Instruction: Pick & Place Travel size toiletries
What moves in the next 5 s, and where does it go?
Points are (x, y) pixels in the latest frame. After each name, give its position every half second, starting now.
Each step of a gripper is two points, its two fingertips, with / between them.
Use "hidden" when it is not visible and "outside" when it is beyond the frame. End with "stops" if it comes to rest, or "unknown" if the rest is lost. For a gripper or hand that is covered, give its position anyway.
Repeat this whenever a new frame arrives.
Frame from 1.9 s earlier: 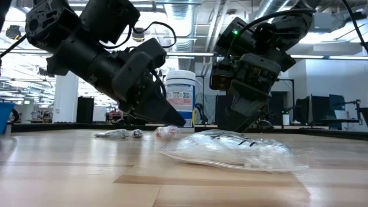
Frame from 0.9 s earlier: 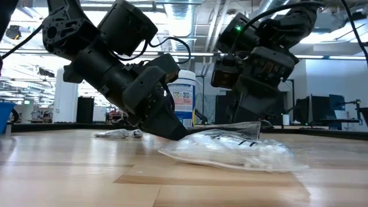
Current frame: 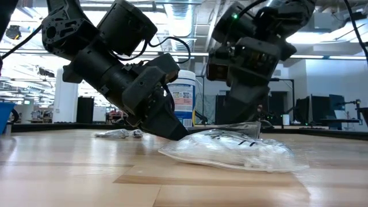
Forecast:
thin clear zip bag: (225, 130) (226, 130) (227, 130) (227, 130) (228, 130) (235, 117) (244, 98) hidden hidden hidden hidden
robot's left gripper: (184, 153)/(184, 153) (185, 152)/(185, 152) (185, 152)/(185, 152) (190, 148)/(190, 148) (193, 146)/(193, 146) (195, 140)/(195, 140) (179, 50)/(179, 50) (170, 60)/(170, 60) (181, 48)/(181, 48) (190, 38)/(190, 38) (192, 37)/(192, 37)
robot's right gripper: (225, 121)/(223, 134) (221, 116)/(221, 131) (221, 121)/(226, 135) (220, 124)/(227, 135) (218, 152)/(225, 154) (226, 152)/(227, 152) (282, 53)/(282, 53) outside outside outside outside

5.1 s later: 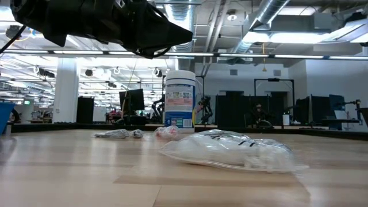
robot's left gripper: (192, 37)/(192, 37) (192, 36)/(192, 36) (191, 35)/(191, 35) (181, 25)/(181, 25) (158, 42)/(159, 42) (149, 51)/(149, 51) (129, 41)/(130, 41) (127, 34)/(127, 34) stops
robot's right gripper: outside outside outside outside (156, 37)/(161, 42) (143, 89)/(149, 91) (135, 111)/(141, 113) (137, 120)/(143, 122) (134, 120)/(146, 124) (132, 118)/(148, 123) (133, 118)/(149, 123)

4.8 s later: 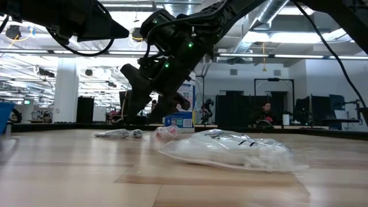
small dark wrapped toiletry: (136, 133) (136, 133) (136, 133) (138, 133) (141, 128) (141, 115) (143, 106) hidden hidden hidden hidden
pink and white wrapped toiletry: (167, 132) (167, 132) (167, 132) (169, 133) (172, 133) (175, 133) stops
robot's left gripper: (128, 34)/(128, 34) (129, 34)/(129, 34) (134, 35)/(134, 35) (134, 35)/(134, 35) (134, 35)/(134, 35) (133, 34)/(133, 34) (132, 33)/(132, 33) (132, 33)/(132, 33) (136, 33)/(136, 33) outside outside
robot's right gripper: (130, 117)/(147, 122) (129, 116)/(146, 121) (125, 132)/(143, 135) (141, 139)/(154, 138) (145, 135)/(148, 135) (147, 118)/(148, 118) (153, 95)/(154, 95) (171, 62)/(172, 62) outside outside outside

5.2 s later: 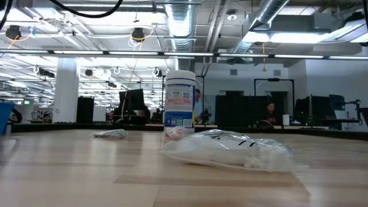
thin clear zip bag: hidden hidden hidden hidden hidden hidden hidden hidden hidden (64, 5) (55, 2)
small dark wrapped toiletry: hidden hidden hidden hidden hidden hidden hidden hidden hidden (69, 8) (60, 3)

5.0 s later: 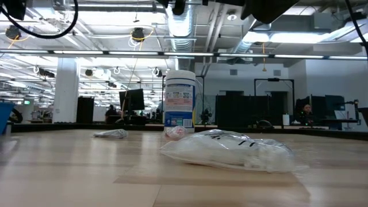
robot's left gripper: outside outside outside outside outside outside (13, 47)/(9, 31) (86, 18)/outside (128, 70)/(124, 68) (127, 112)/(121, 114) (116, 121)/(111, 124)

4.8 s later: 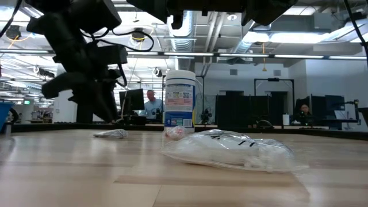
long gray wrapped toiletry: (111, 134) (111, 134) (111, 134) (105, 134) (99, 134) (104, 134) (107, 133) (107, 133) (90, 111) hidden hidden
robot's left gripper: (117, 118)/(111, 121) (119, 126)/(112, 131) (123, 125)/(114, 131) (122, 142)/(117, 146) (127, 125)/(125, 128) (127, 125)/(125, 129) (112, 138)/(112, 141) (114, 138)/(114, 139) (109, 113)/(110, 112) (71, 103)/(71, 101) (16, 65)/(16, 61)

